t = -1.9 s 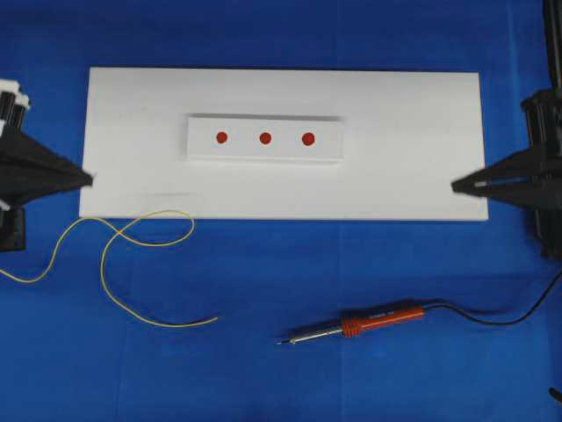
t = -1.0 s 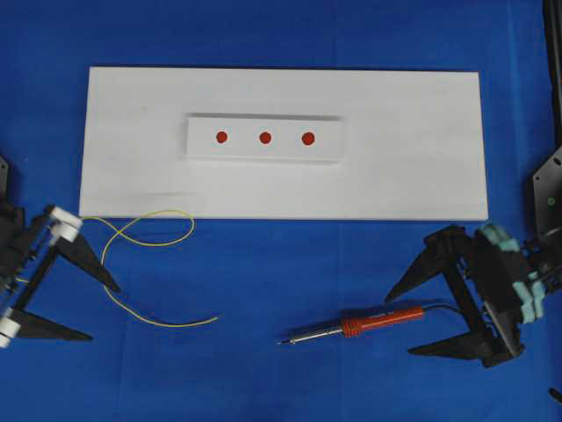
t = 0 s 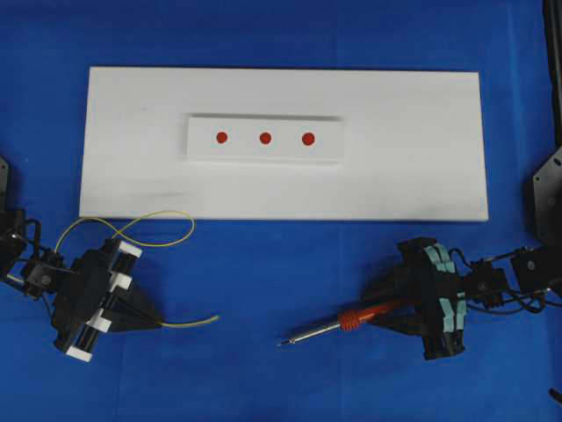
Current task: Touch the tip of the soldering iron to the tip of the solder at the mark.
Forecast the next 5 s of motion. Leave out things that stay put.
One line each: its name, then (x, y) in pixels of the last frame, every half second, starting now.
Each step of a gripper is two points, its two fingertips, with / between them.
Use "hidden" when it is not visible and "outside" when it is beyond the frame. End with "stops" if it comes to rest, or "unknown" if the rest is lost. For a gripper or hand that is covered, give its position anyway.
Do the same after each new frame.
red-handled soldering iron: (357, 318) (367, 317) (374, 296) (372, 189) (350, 133) (346, 128) (345, 130) (344, 132) (317, 129) (306, 130) (301, 132)
yellow solder wire: (114, 258) (115, 254) (116, 245) (116, 219) (114, 201) stops
robot's left gripper: (151, 321)/(146, 330) (150, 325)/(148, 330) (158, 296)/(156, 301) (173, 190)/(173, 195) (168, 143)/(169, 148) (170, 145)/(170, 149) (180, 153)/(181, 158) stops
robot's right gripper: (377, 325)/(373, 305) (378, 320)/(376, 313) (396, 309)/(394, 301) (390, 192)/(390, 184) (366, 139)/(368, 131) (362, 136)/(363, 128) (362, 137)/(363, 130) (361, 139)/(362, 131) (332, 135)/(333, 127) (313, 137)/(314, 130) (313, 138)/(314, 131)

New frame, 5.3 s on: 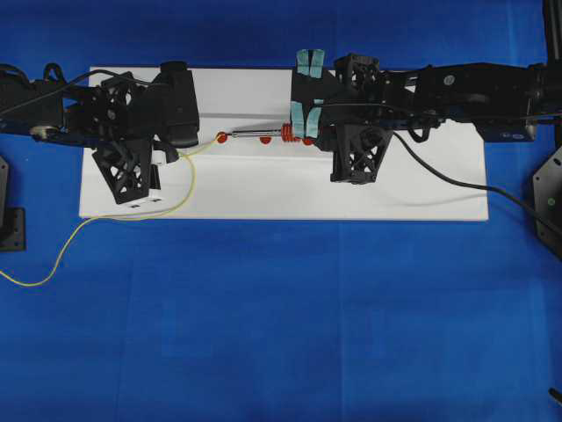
red-handled soldering iron: (298, 133) (298, 133) (298, 133) (298, 133) (298, 133) (298, 133) (298, 133) (303, 129) (320, 121) (338, 118) (349, 117)
yellow solder wire: (116, 201) (116, 201) (116, 201) (116, 201) (116, 201) (115, 201) (112, 201) (109, 201) (112, 201) (119, 200) (128, 197)
robot's left gripper: (180, 155)/(181, 160) (180, 155)/(181, 160) (180, 155)/(180, 160) (180, 155)/(180, 160) (180, 155)/(181, 160) (180, 155)/(180, 159) (156, 153)/(157, 158) (148, 153)/(149, 158) (148, 153)/(149, 158) (164, 154)/(165, 158) (224, 162)/(224, 166)
robot's right gripper: (313, 139)/(314, 132) (313, 139)/(314, 132) (313, 139)/(314, 132) (313, 139)/(314, 132) (313, 139)/(314, 132) (313, 139)/(314, 132) (313, 139)/(314, 132) (312, 138)/(314, 131) (350, 131)/(351, 124) (356, 128)/(357, 121) (367, 124)/(369, 117)

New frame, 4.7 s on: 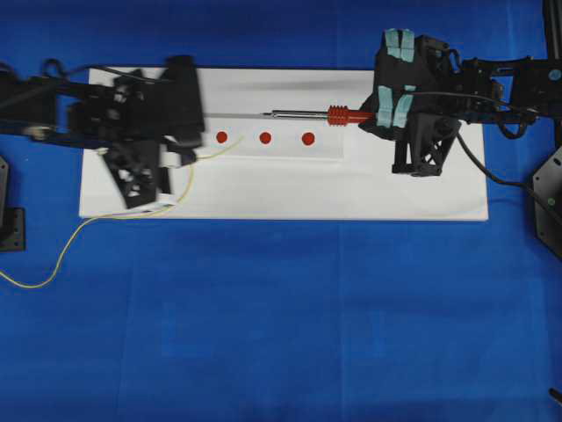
red-handled soldering iron: (346, 116) (352, 117) (354, 118) (351, 124) (348, 129) (344, 134) stops
robot's left gripper: (199, 157)/(199, 162) (230, 162)/(230, 166) stops
robot's right gripper: (362, 124)/(363, 116) (369, 125)/(370, 118) (370, 127)/(372, 120) (370, 130)/(371, 122) (363, 138)/(364, 131) (360, 142)/(361, 135) stops

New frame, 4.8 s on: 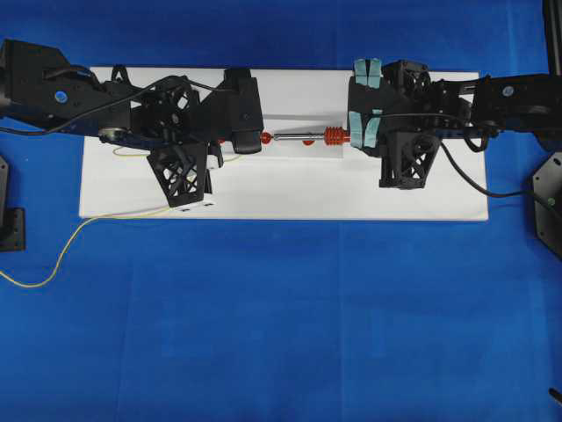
red-handled soldering iron: (341, 135) (340, 135) (340, 135) (340, 135) (353, 133) (382, 128) (410, 123) (411, 125) (408, 129) (403, 132) (389, 137)
yellow solder wire: (130, 197) (130, 197) (128, 197) (120, 199) (116, 200) (123, 198) (129, 196) (134, 196) (138, 197) (142, 197) (142, 198)
robot's left gripper: (226, 160)/(227, 165) (228, 160)/(228, 165) (227, 160)/(227, 165) (184, 152)/(185, 157) (173, 150)/(174, 155) (173, 150)/(173, 155) (220, 152)/(220, 157) (272, 160)/(273, 165) stops
robot's right gripper: (357, 143)/(358, 136) (357, 143)/(358, 136) (357, 143)/(358, 136) (356, 142)/(357, 135) (358, 137)/(359, 130) (414, 133)/(416, 125) (429, 131)/(431, 123) (436, 132)/(438, 125) (437, 136)/(438, 128) (420, 140)/(421, 133) (404, 143)/(405, 137)

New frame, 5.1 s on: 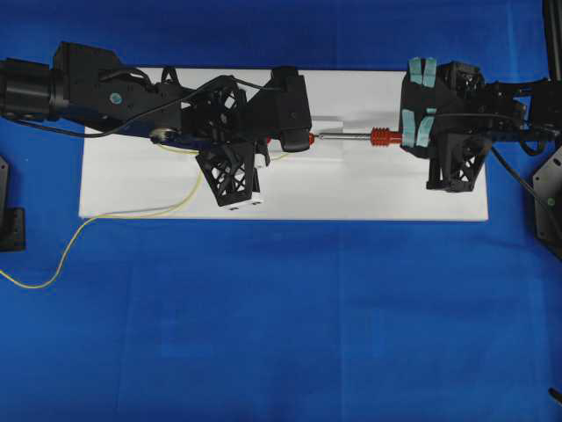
red-handled soldering iron: (387, 137) (385, 140) (383, 142) (383, 141) (384, 140) (385, 139) (385, 139) (387, 137) (398, 127) (425, 126) (439, 129)
yellow solder wire: (142, 199) (142, 199) (142, 199) (142, 199) (142, 199) (142, 199) (140, 200) (133, 202) (131, 203) (130, 203) (129, 214)
robot's left gripper: (273, 159)/(274, 163) (273, 159)/(274, 163) (273, 159)/(274, 163) (273, 159)/(273, 163) (272, 159)/(273, 163) (272, 159)/(273, 163) (269, 161)/(269, 166) (235, 163)/(236, 168) (232, 164)/(233, 169) (233, 164)/(233, 169) (224, 190)/(224, 195)
robot's right gripper: (403, 145)/(404, 138) (401, 148)/(402, 141) (400, 149)/(401, 142) (400, 148)/(401, 141) (400, 148)/(401, 141) (401, 147)/(402, 140) (400, 147)/(402, 140) (400, 147)/(401, 140) (413, 136)/(415, 129) (459, 135)/(461, 127) (455, 135)/(457, 127)

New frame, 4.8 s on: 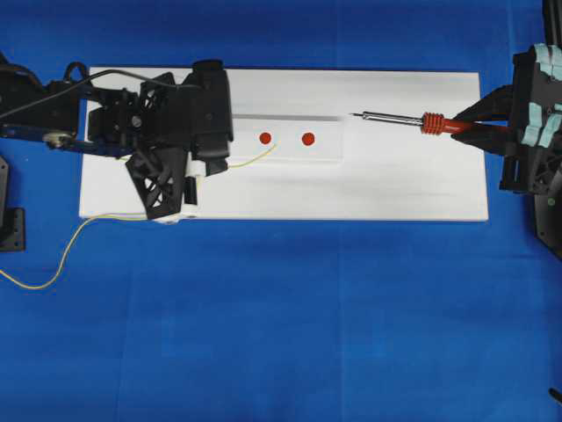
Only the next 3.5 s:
red-handled soldering iron: (441, 125) (437, 134) (428, 214) (403, 281) (380, 303) (380, 308) (385, 301) (386, 299)
yellow solder wire: (130, 203) (126, 229) (125, 264) (122, 276) (118, 273) stops
robot's left gripper: (229, 166)/(230, 171) (204, 240)/(203, 245) (182, 310)/(180, 316) (183, 339)/(182, 344) (182, 333)/(181, 338) (185, 311)/(175, 359) (181, 296)/(170, 346) (167, 180)/(157, 236)
robot's right gripper: (455, 135)/(457, 127) (452, 139)/(453, 131) (446, 219)/(445, 211) (422, 285)/(421, 278) (398, 305)/(397, 298) (397, 323)/(394, 300) (416, 329)/(403, 270) (466, 187)/(469, 117)

